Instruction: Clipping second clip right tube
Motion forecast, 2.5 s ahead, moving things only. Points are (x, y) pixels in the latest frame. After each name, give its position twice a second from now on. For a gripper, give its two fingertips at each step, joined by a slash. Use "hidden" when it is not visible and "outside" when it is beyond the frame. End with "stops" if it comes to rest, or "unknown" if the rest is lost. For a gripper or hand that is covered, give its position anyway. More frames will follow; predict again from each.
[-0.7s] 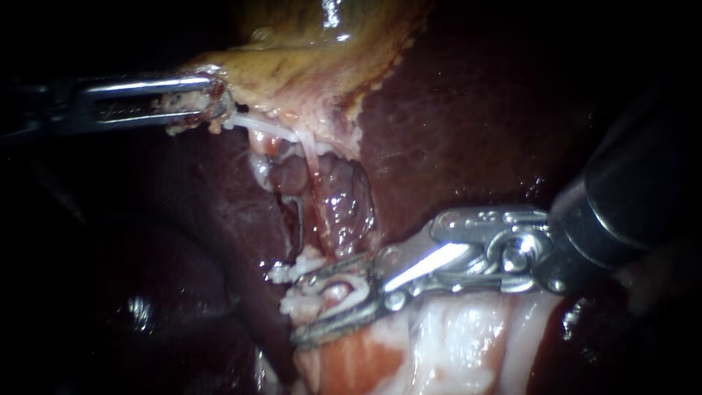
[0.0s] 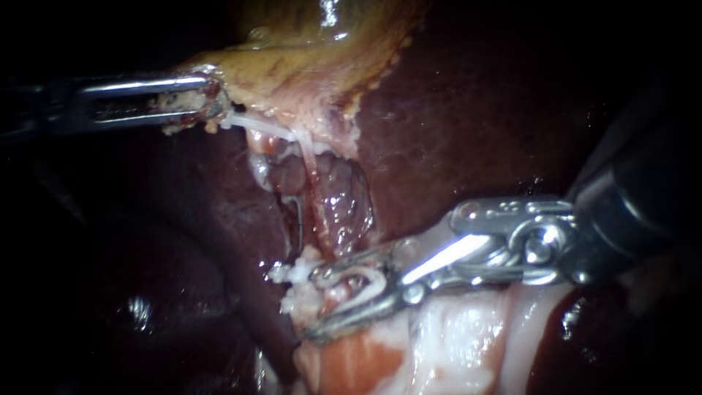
white surgical clip: (352, 290) (389, 249) (351, 248) (327, 253) (323, 267) (320, 280)
thin pink tissue tube: (319, 207) (316, 206) (315, 205) (312, 204) (308, 205) (305, 206)
right gripper: (314, 273)/(304, 337) (351, 235)/(341, 294) (317, 234)/(303, 290) (293, 239)/(280, 294) (285, 253)/(277, 309) (277, 267)/(275, 324)

